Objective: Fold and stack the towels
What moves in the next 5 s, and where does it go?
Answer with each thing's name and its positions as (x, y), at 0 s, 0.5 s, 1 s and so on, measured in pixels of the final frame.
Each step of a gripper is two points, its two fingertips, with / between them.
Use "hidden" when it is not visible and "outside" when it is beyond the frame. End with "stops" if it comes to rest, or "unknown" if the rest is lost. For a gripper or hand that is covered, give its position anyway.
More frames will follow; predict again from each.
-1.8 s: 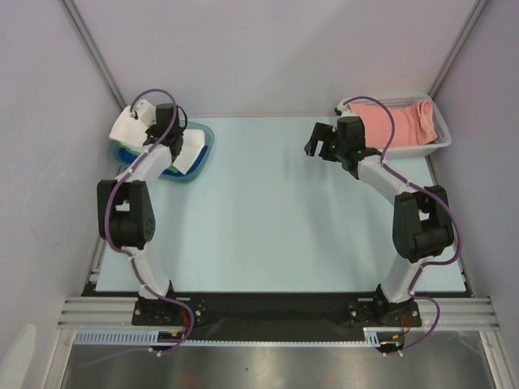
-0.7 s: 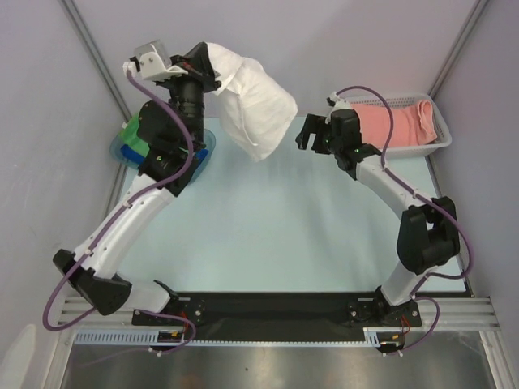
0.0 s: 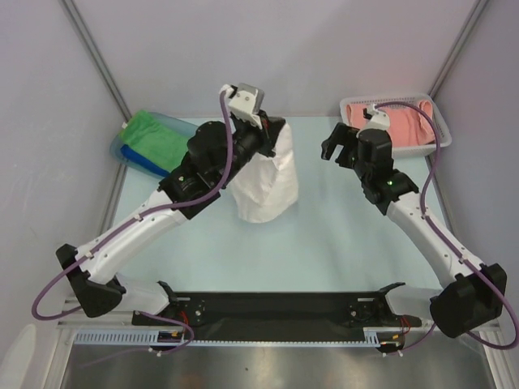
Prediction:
white towel: (266, 177) (314, 212) stops
robot's left gripper: (286, 121)/(286, 121) (280, 229)/(287, 231) (270, 205)/(278, 205) (274, 218)/(283, 218) (277, 221)/(284, 221) (270, 223)/(280, 222) (271, 223)/(281, 222) (275, 220)/(281, 220) (279, 219)/(279, 219) stops
robot's right gripper: (324, 143)/(350, 149) (330, 184)/(356, 190) (315, 224)/(336, 227) (305, 229)/(320, 233) (302, 229)/(315, 233) (307, 230)/(312, 232) (318, 223)/(319, 224) (310, 230)/(319, 232) (301, 232)/(313, 235) (299, 234)/(308, 237) (302, 230)/(308, 232)

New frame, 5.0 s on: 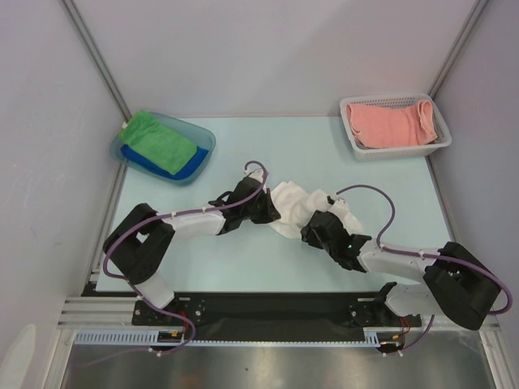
white towel: (311, 211) (310, 211) (299, 204) (288, 195) (280, 161) (274, 151) (280, 155) (284, 151) (284, 152) (284, 170) (285, 178)
robot's left gripper: (279, 216)/(279, 216) (277, 213)/(277, 213) (260, 191)/(260, 191) (235, 141)/(235, 141) (191, 104)/(191, 104) (179, 74)/(179, 74) (210, 43)/(210, 43) (238, 65)/(238, 65) (237, 80)/(237, 80) (242, 118)/(242, 118) (244, 156)/(244, 156)
robot's right gripper: (302, 230)/(308, 232) (307, 229)/(307, 229) (320, 207)/(320, 207) (346, 143)/(346, 143) (382, 100)/(382, 100) (382, 70)/(382, 70) (349, 46)/(349, 46) (330, 70)/(330, 70) (325, 83)/(325, 83) (330, 115)/(330, 115) (331, 164)/(331, 164)

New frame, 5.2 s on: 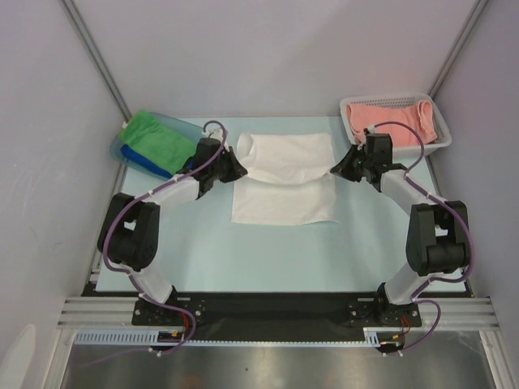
white towel: (285, 179) (286, 182) (286, 183) (286, 185) (286, 187) (286, 189) stops
robot's left gripper: (246, 172)/(246, 172) (243, 188)/(243, 188) (242, 196)/(242, 196) (239, 204)/(239, 204) (238, 206)/(238, 206) (237, 209)/(237, 209) (234, 205)/(234, 205) (233, 219)/(234, 219) (227, 212)/(235, 210) stops
robot's right gripper: (332, 171)/(332, 171) (335, 189)/(335, 189) (337, 199)/(337, 199) (336, 207)/(336, 207) (335, 213)/(335, 213) (336, 218)/(336, 218) (338, 211)/(338, 211) (336, 227)/(337, 227) (335, 219)/(341, 221) (330, 224)/(334, 225) (329, 225)/(334, 226)

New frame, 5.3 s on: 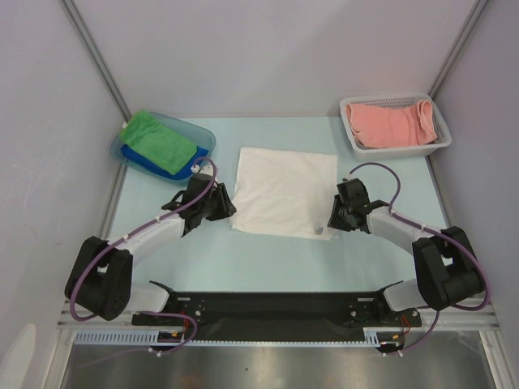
white towel: (286, 193) (286, 193) (286, 193) (287, 194) (287, 194) (287, 194) (286, 197) (282, 209) (280, 216) stops
robot's left gripper: (227, 211)/(235, 209) (227, 211)/(235, 210) (228, 210)/(235, 209) (228, 211)/(236, 210) (230, 215)/(238, 213) (226, 220)/(235, 219) (232, 220)/(232, 220) (226, 243)/(226, 243) (225, 204)/(233, 203) (236, 183)/(237, 182) (231, 171)/(235, 170)
robot's right gripper: (329, 224)/(333, 225) (331, 225)/(331, 225) (336, 217)/(336, 217) (340, 225)/(341, 225) (332, 217)/(338, 218) (321, 225)/(328, 226) (319, 225)/(327, 226) (317, 247)/(324, 247) (320, 201)/(329, 203) (314, 183)/(320, 185) (322, 178)/(328, 180)

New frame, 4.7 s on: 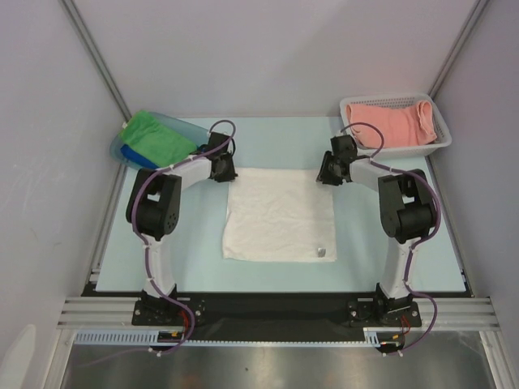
white towel: (280, 215) (281, 213) (281, 213) (281, 213) (281, 213) (282, 213) (282, 213) (282, 213) (282, 213) (283, 213) (283, 201)
robot's left gripper: (232, 179)/(233, 179) (231, 167)/(236, 167) (229, 168)/(238, 167) (229, 169)/(239, 168) (234, 165)/(242, 164) (239, 164)/(242, 164) (240, 164)/(240, 164) (233, 162)/(240, 161) (236, 170)/(243, 169) (240, 168)/(240, 168) (241, 155)/(241, 155)
robot's right gripper: (319, 180)/(324, 181) (326, 177)/(332, 179) (333, 175)/(342, 177) (330, 170)/(338, 173) (328, 173)/(334, 174) (330, 173)/(331, 174) (332, 173)/(332, 173) (333, 172)/(333, 172) (333, 172)/(333, 172) (333, 172)/(333, 172) (335, 160)/(335, 160)

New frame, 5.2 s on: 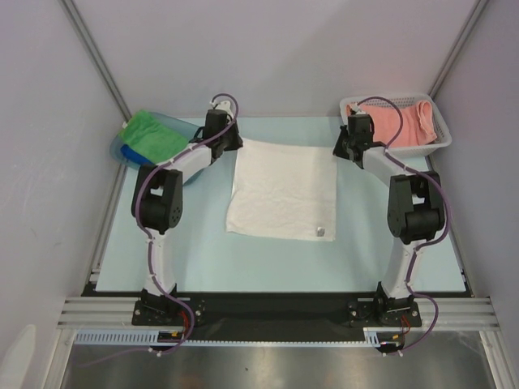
white towel: (283, 190) (282, 197) (282, 205) (281, 211) stops
robot's left gripper: (241, 141)/(241, 141) (238, 157)/(238, 157) (234, 169)/(234, 169) (232, 192)/(232, 192) (229, 197)/(229, 197) (228, 208)/(229, 208) (220, 201)/(228, 200) (227, 215)/(237, 214) (224, 212)/(237, 211) (221, 209)/(234, 206) (219, 224)/(232, 218)
robot's right gripper: (336, 150)/(336, 150) (339, 157)/(339, 157) (339, 177)/(339, 177) (338, 197)/(338, 197) (338, 207)/(338, 207) (335, 218)/(338, 220) (336, 217)/(345, 221) (331, 219)/(340, 222) (334, 222)/(343, 226) (331, 218)/(341, 221) (332, 225)/(344, 229)

